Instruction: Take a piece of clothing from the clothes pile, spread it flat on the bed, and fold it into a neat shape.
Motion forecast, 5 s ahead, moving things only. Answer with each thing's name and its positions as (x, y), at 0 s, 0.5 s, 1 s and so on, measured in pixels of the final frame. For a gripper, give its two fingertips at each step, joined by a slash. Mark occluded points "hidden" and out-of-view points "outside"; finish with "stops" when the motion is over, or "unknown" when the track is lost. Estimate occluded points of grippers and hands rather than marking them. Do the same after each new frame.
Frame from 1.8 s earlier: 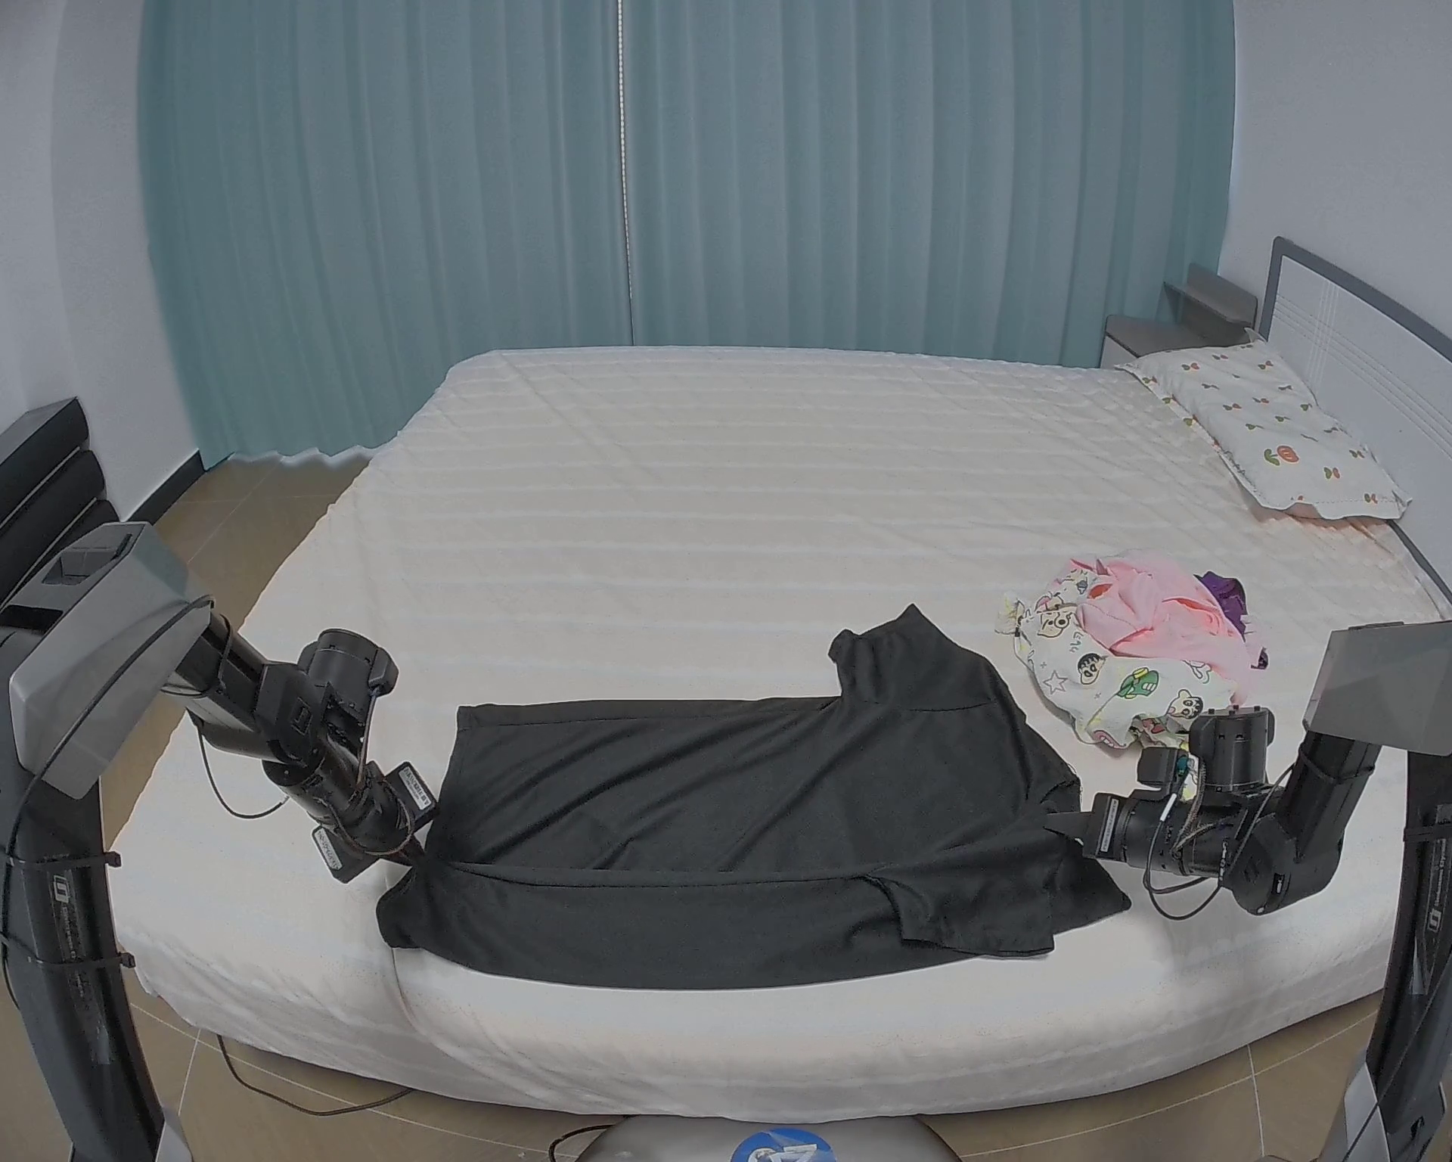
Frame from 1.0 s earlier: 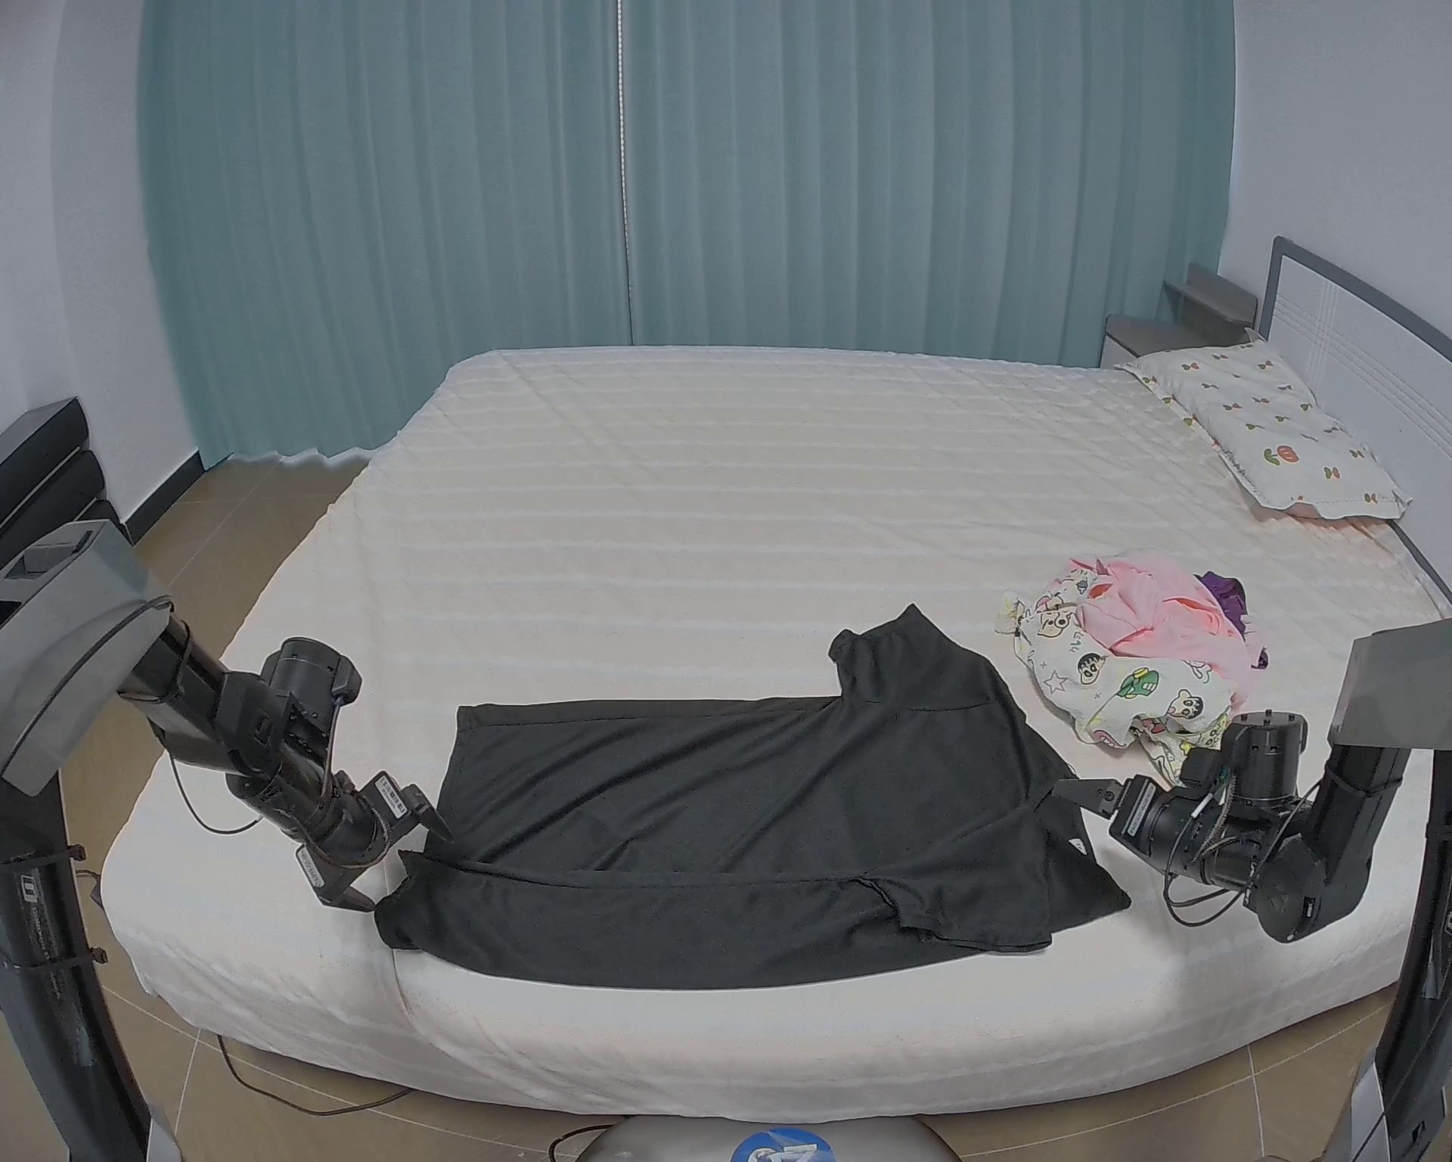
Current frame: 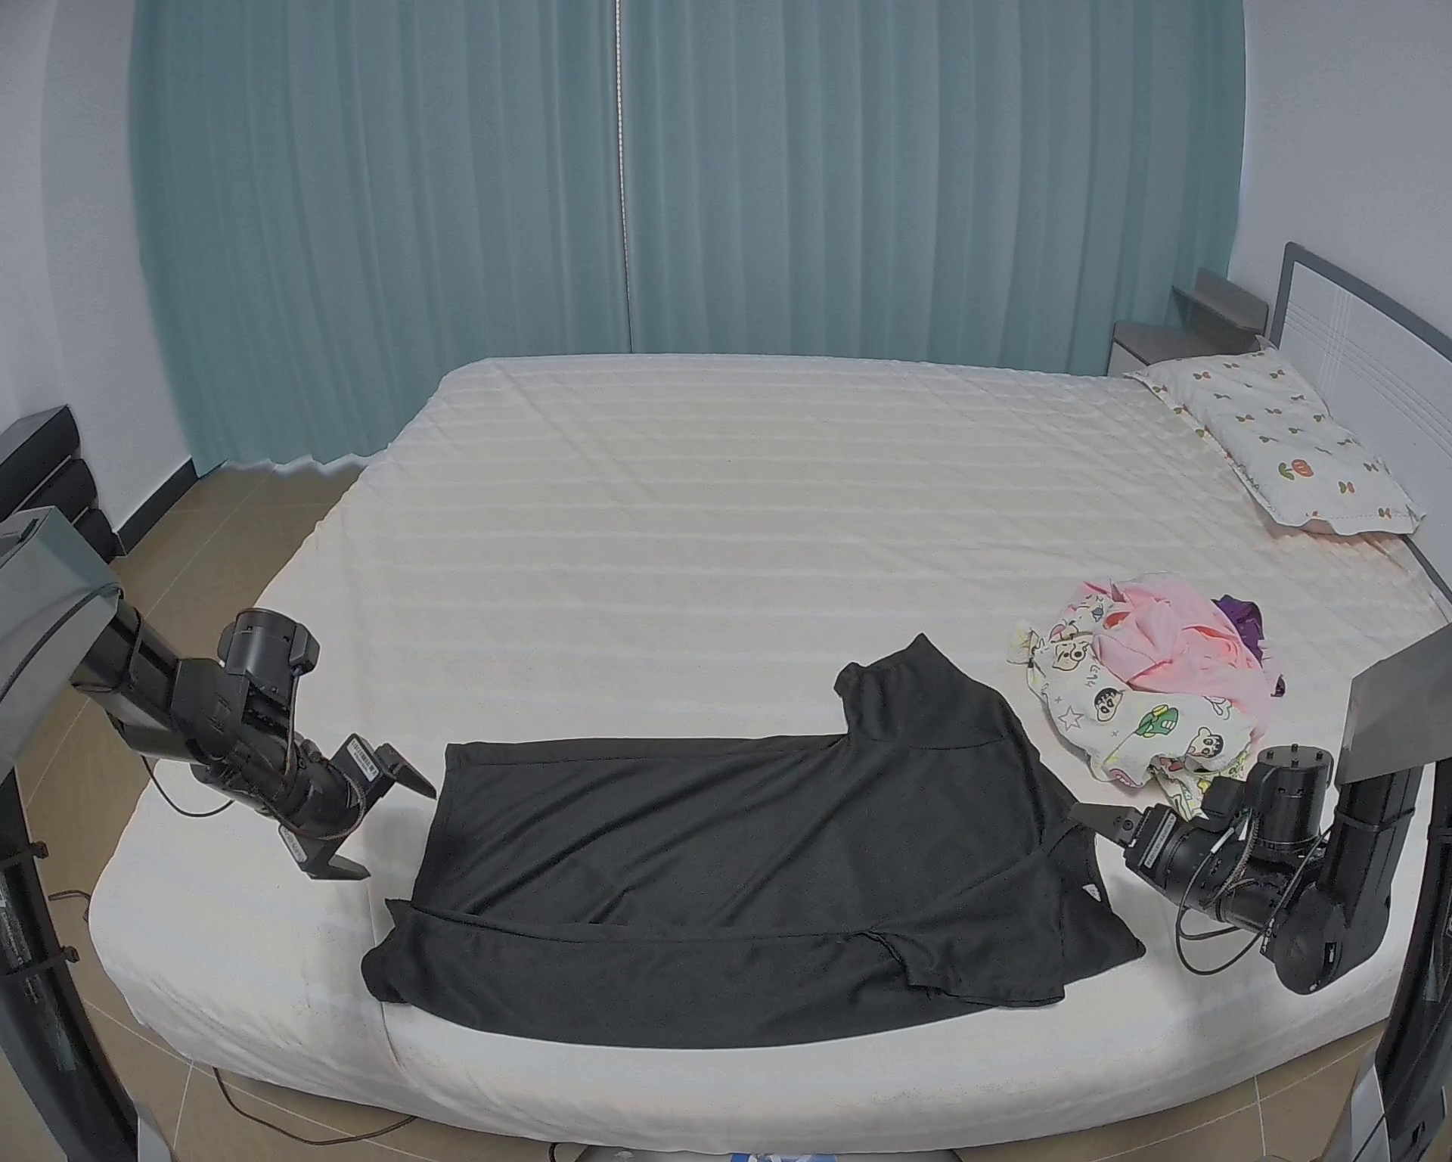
robot's left gripper: (372, 862)/(436, 786) (418, 769)/(485, 711) (440, 777)/(501, 737) (446, 768)/(505, 729) (452, 755)/(507, 715) (469, 739)/(487, 725) (473, 739)/(476, 736) (458, 733)/(461, 730) (455, 730)/(458, 727) (445, 711)/(448, 708) (433, 691)/(435, 687)
robot's right gripper: (1077, 805)/(1128, 846) (1060, 812)/(1114, 848) (1046, 823)/(1105, 852) (1031, 826)/(1091, 852) (1027, 827)/(1088, 853) (1023, 796)/(1083, 823) (989, 707)/(1054, 740) (965, 673)/(1034, 701) (978, 686)/(1000, 697) (1000, 680)/(1004, 681) (1024, 660)/(1028, 662)

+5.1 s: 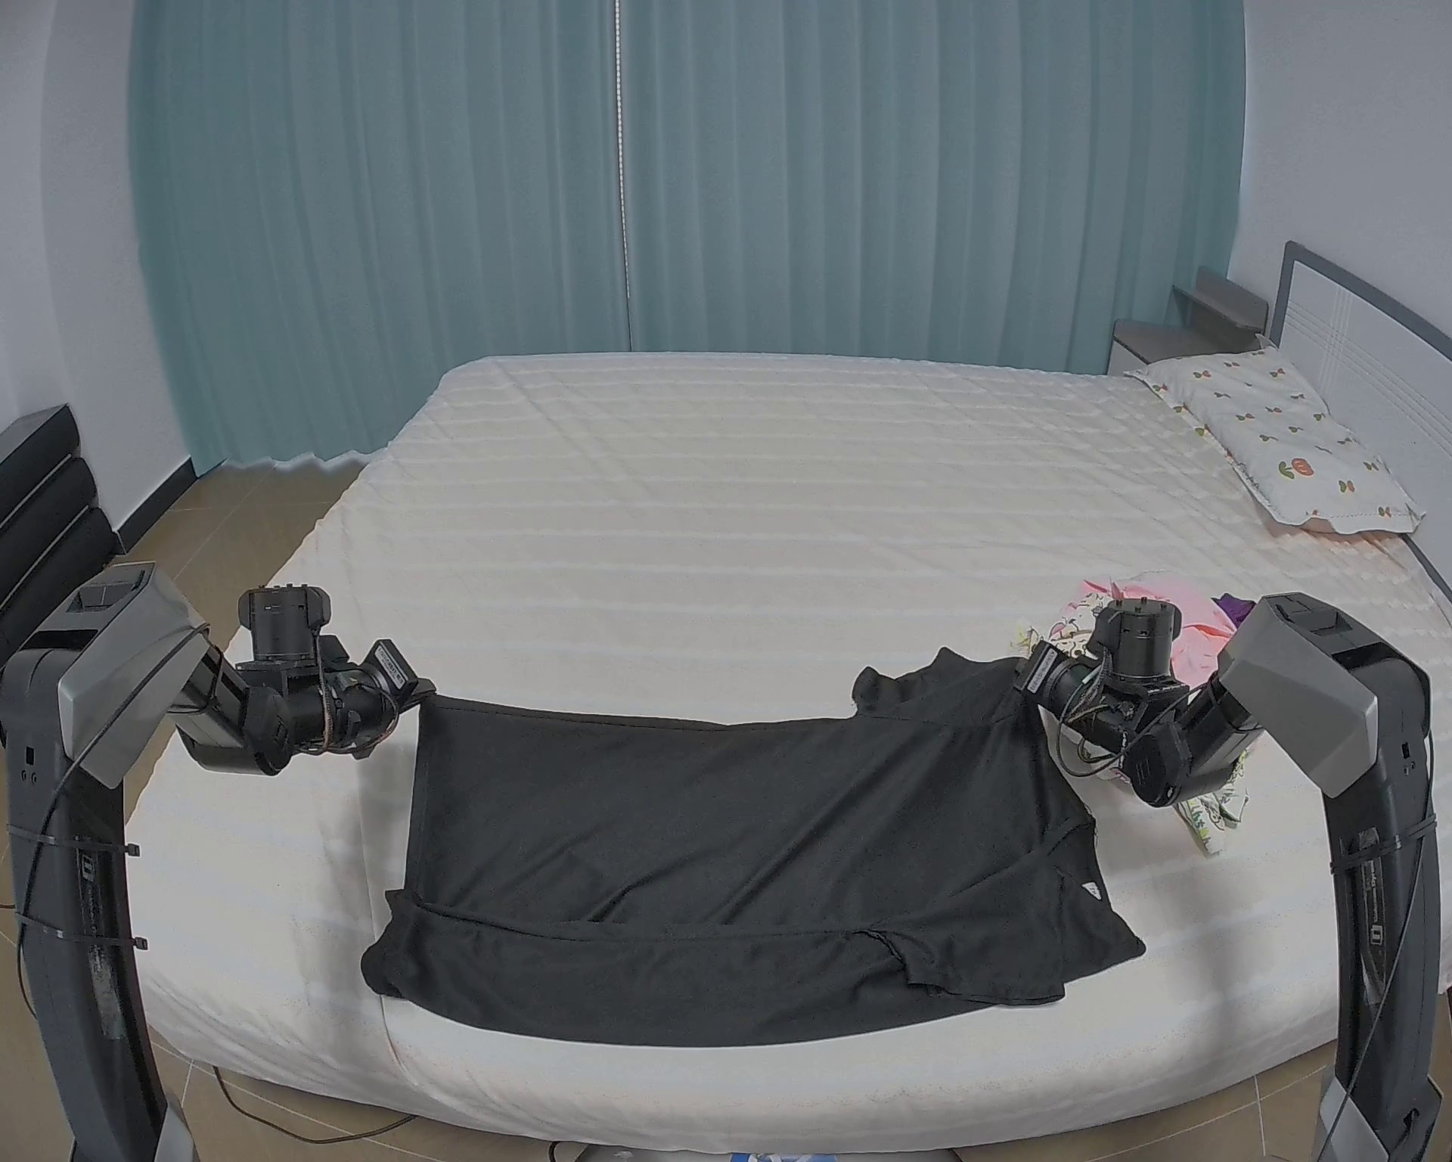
black T-shirt: (753, 865) (749, 857) (749, 854) (746, 855) (744, 856) (744, 855) (744, 856) (749, 867) (749, 878) (749, 893) (749, 902)
robot's left gripper: (429, 691)/(431, 687) (411, 691)/(414, 687) (405, 685)/(407, 682) (400, 681)/(402, 677) (388, 673)/(390, 670) (385, 684)/(387, 680) (403, 678)/(406, 675) (410, 707)/(412, 704) (402, 734)/(405, 731) (404, 777)/(407, 774) (393, 807)/(396, 805)
robot's right gripper: (1027, 660)/(1030, 662) (1034, 641)/(1037, 644) (1035, 633)/(1038, 635) (1039, 640)/(1042, 643) (1052, 640)/(1055, 643) (1048, 645)/(1050, 647) (1035, 643)/(1038, 645) (1045, 664)/(1048, 666) (1063, 701)/(1065, 703) (1053, 745)/(1056, 746) (1060, 766)/(1063, 768)

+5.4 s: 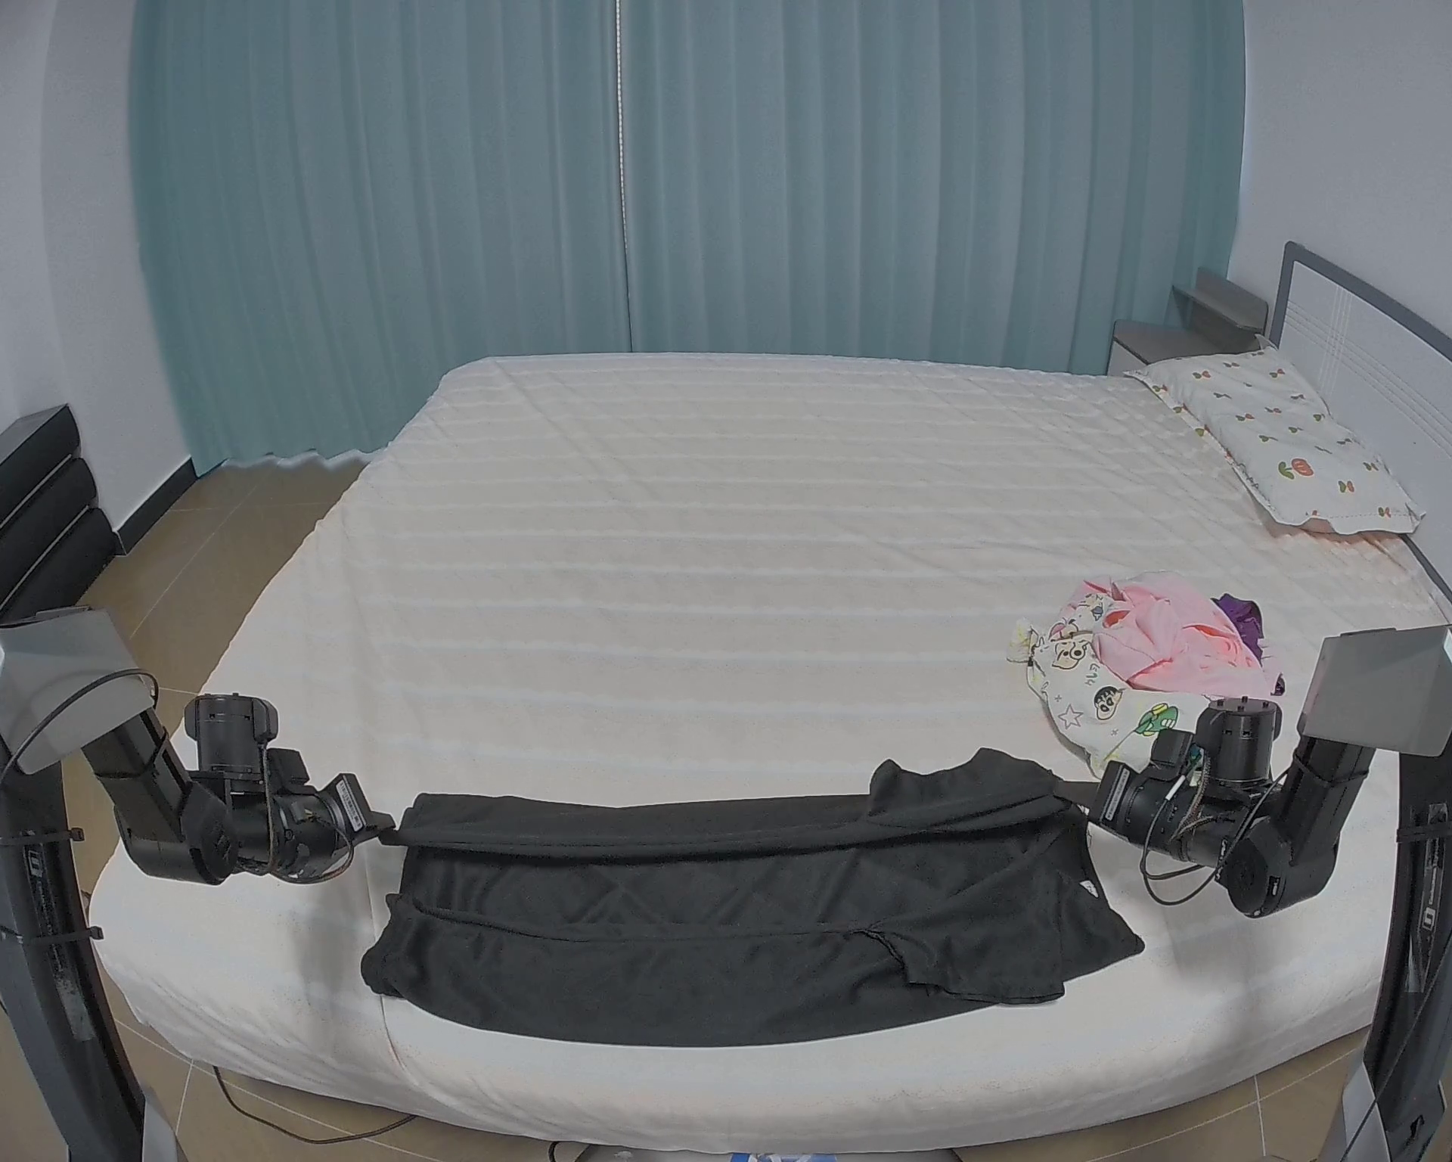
robot's left gripper: (389, 828)/(393, 826) (382, 855)/(385, 852) (378, 876)/(382, 875) (380, 913)/(384, 912) (381, 918)/(385, 916) (381, 914)/(385, 913) (360, 915)/(407, 900) (353, 908)/(407, 852) (361, 865)/(402, 791) stops
robot's right gripper: (1063, 783)/(1066, 785) (1064, 802)/(1066, 804) (1070, 817)/(1072, 818) (1067, 834)/(1070, 835) (1072, 844)/(1075, 845) (1077, 864)/(1080, 864) (1055, 871)/(1094, 873) (1043, 789)/(1100, 806) (984, 800)/(1044, 821) (1022, 837)/(1026, 838) (1035, 832)/(1051, 837)

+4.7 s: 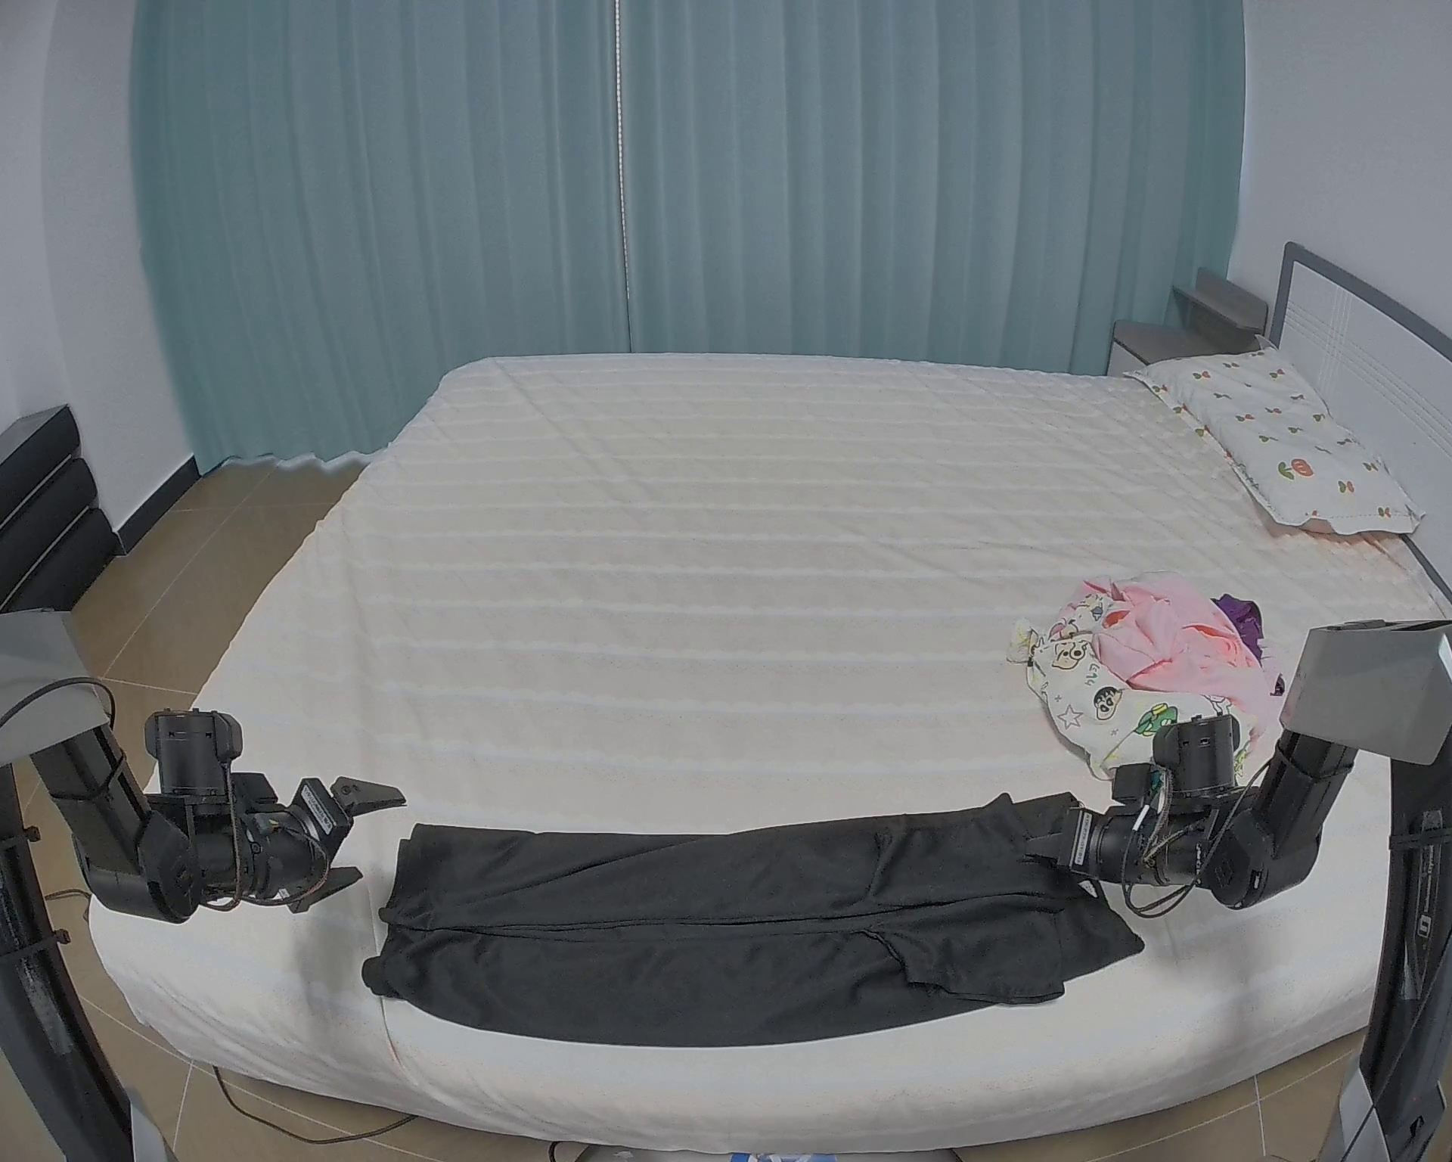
black T-shirt: (749, 926) (749, 926) (749, 926) (749, 926) (749, 926) (749, 913) (751, 886) stops
robot's left gripper: (360, 870)/(402, 797) (360, 872)/(402, 799) (361, 873)/(403, 801) (361, 874)/(403, 802) (359, 903)/(407, 837) (364, 947)/(425, 899) (365, 929)/(432, 895) (382, 905)/(432, 889) (385, 929)/(389, 928) (373, 949)/(396, 944) (345, 956)/(417, 932)
robot's right gripper: (1034, 840)/(1037, 841) (1004, 795)/(1063, 812) (867, 787)/(950, 793) (881, 810)/(886, 810) (845, 793)/(930, 799) (929, 818)/(1010, 833) (960, 845)/(1038, 860) (956, 849)/(1035, 863) (961, 849)/(1040, 864) (993, 844)/(1068, 862) (1053, 872)/(1118, 911)

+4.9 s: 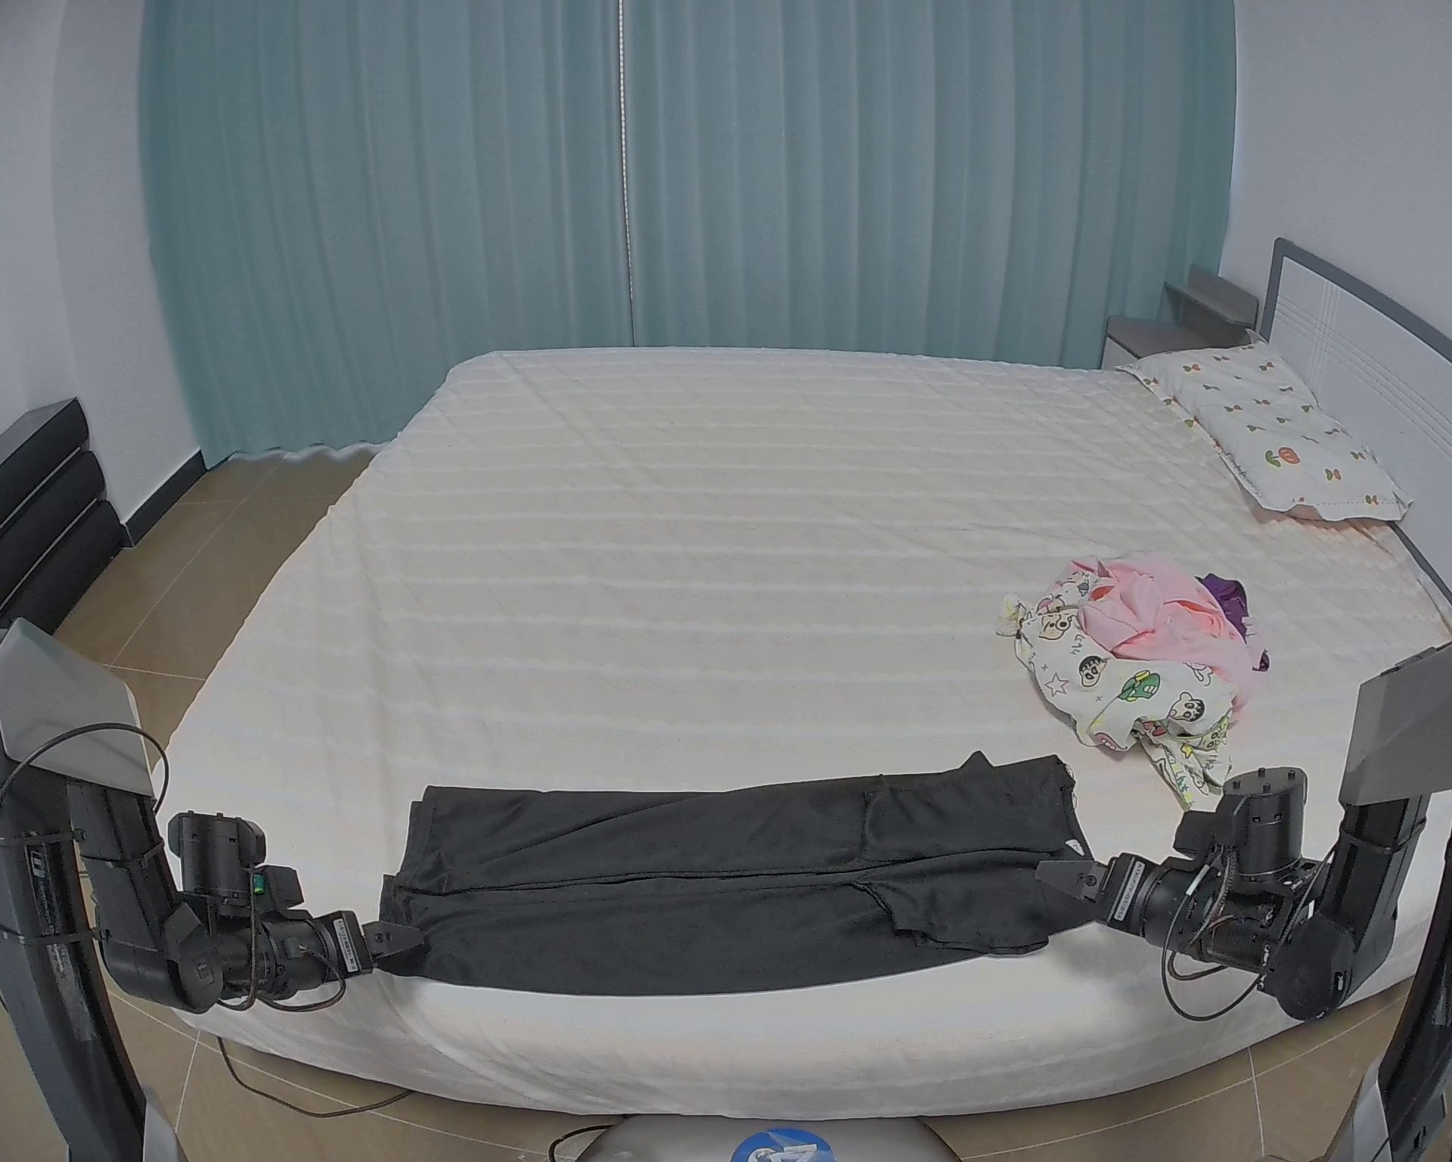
black T-shirt: (744, 881) (744, 881) (744, 881) (744, 881) (744, 881) (744, 881) (744, 917) (744, 946) stops
robot's left gripper: (345, 956)/(418, 934) (347, 955)/(415, 926) (347, 955)/(415, 924) (347, 955)/(414, 923) (339, 918)/(400, 872) (343, 872)/(401, 817) (345, 874)/(403, 820) (370, 881)/(439, 844) (391, 925)/(472, 911) (406, 936)/(466, 925) (431, 930)/(438, 929)
robot's right gripper: (1047, 867)/(1116, 898) (1060, 891)/(1123, 940) (1079, 882)/(1100, 904) (1100, 903)/(1104, 907) (1095, 874)/(1149, 933) (1098, 868)/(1153, 927) (1094, 874)/(1150, 931) (1092, 879)/(1148, 935) stops

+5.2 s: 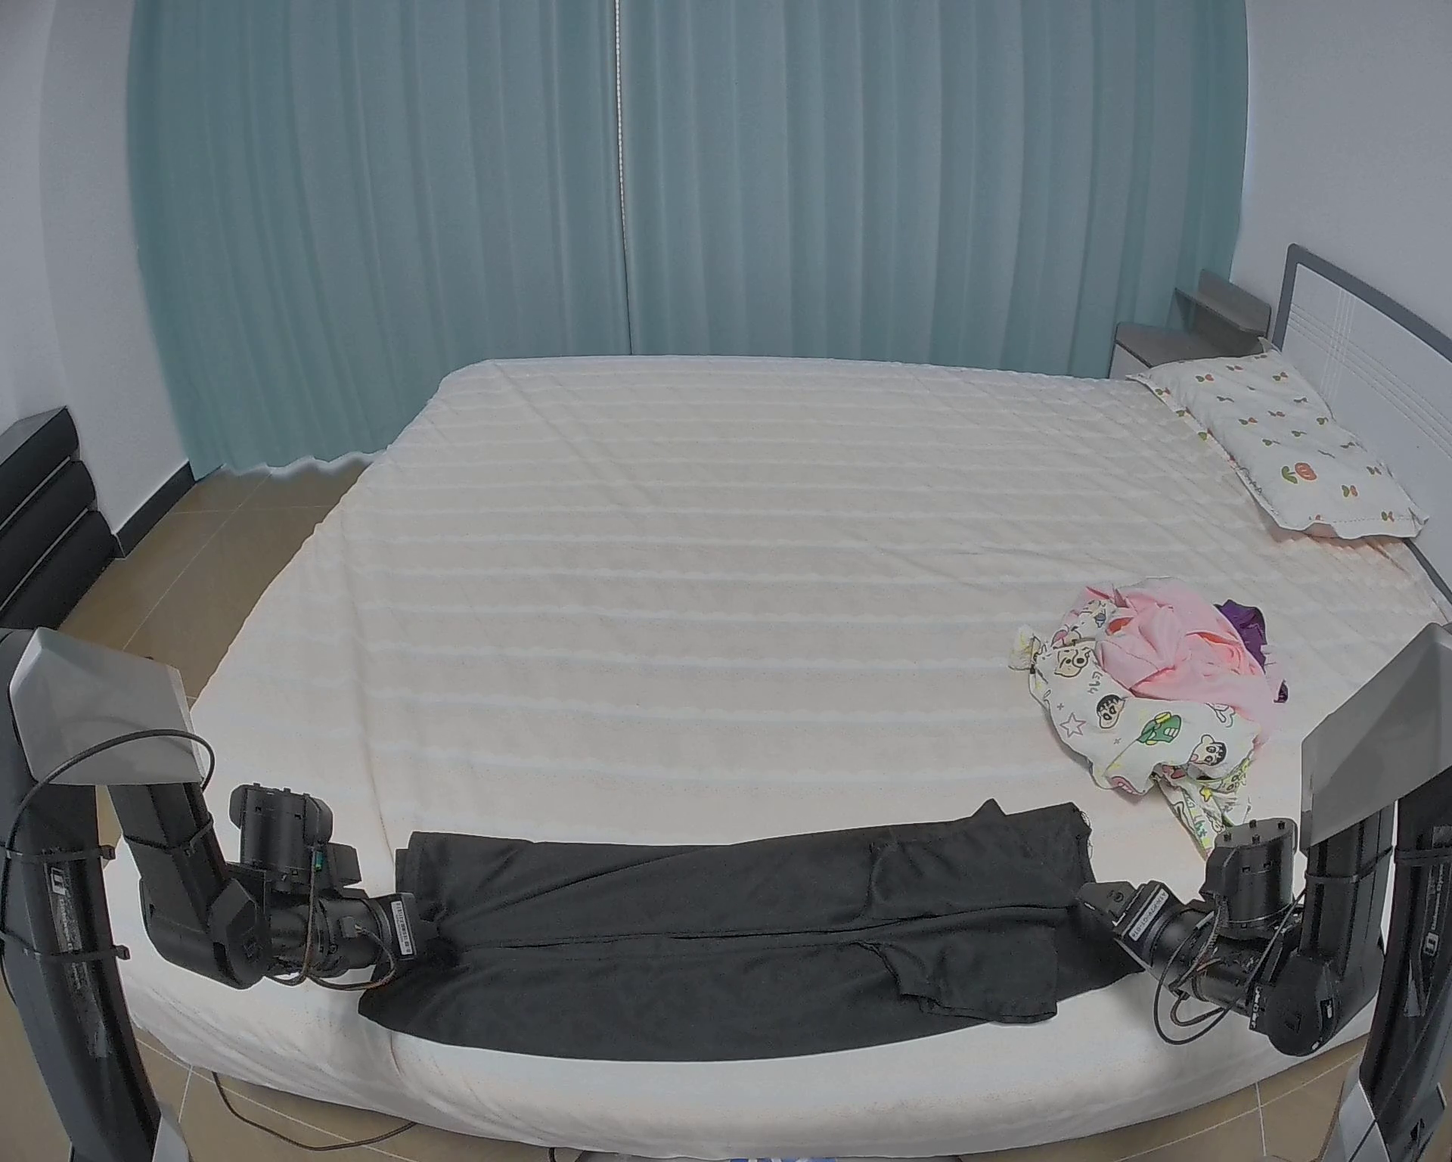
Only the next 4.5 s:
black T-shirt: (746, 940) (746, 914) (748, 901) (752, 898) (755, 895) (761, 894) (719, 892) (655, 892) (594, 893) (563, 899)
robot's left gripper: (430, 931)/(437, 930) (429, 915)/(436, 914) (428, 891)/(435, 889) (454, 856)/(461, 853) (489, 852)/(497, 849) (521, 847)/(529, 844) (554, 848)/(562, 845) (624, 812)/(633, 810) (690, 806)/(698, 803) (649, 829)/(736, 787)

